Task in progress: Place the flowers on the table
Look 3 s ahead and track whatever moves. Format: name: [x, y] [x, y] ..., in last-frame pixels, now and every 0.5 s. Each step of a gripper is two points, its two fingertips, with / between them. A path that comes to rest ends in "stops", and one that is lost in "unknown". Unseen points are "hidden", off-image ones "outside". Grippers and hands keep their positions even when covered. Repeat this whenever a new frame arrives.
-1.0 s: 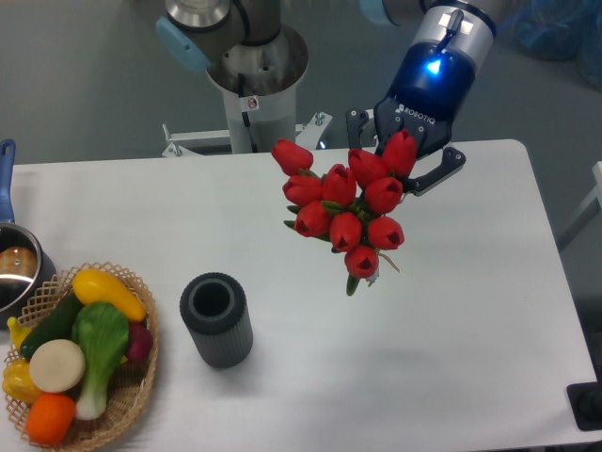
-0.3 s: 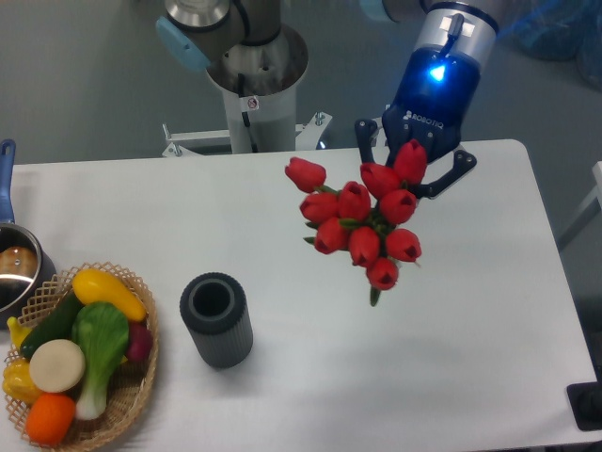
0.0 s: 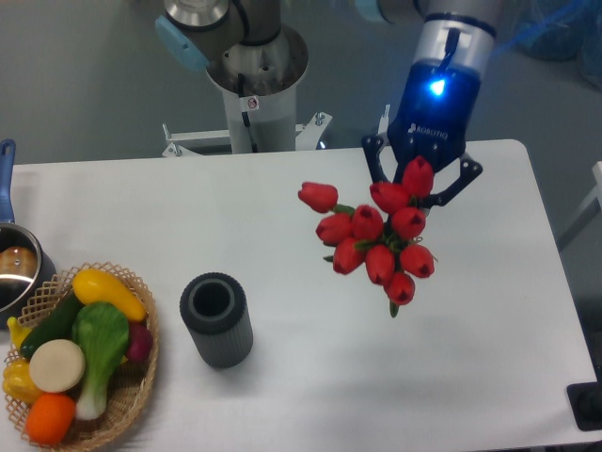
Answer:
red tulip bouquet: [378, 234] [355, 256] [338, 266] [326, 267] [327, 273] [327, 282] [324, 294]
gripper: [414, 233]/[393, 227] [387, 256]/[370, 252] [360, 254]/[345, 247] [346, 263]/[333, 255] [351, 268]/[338, 260] [351, 273]/[337, 264] [345, 283]/[330, 274]

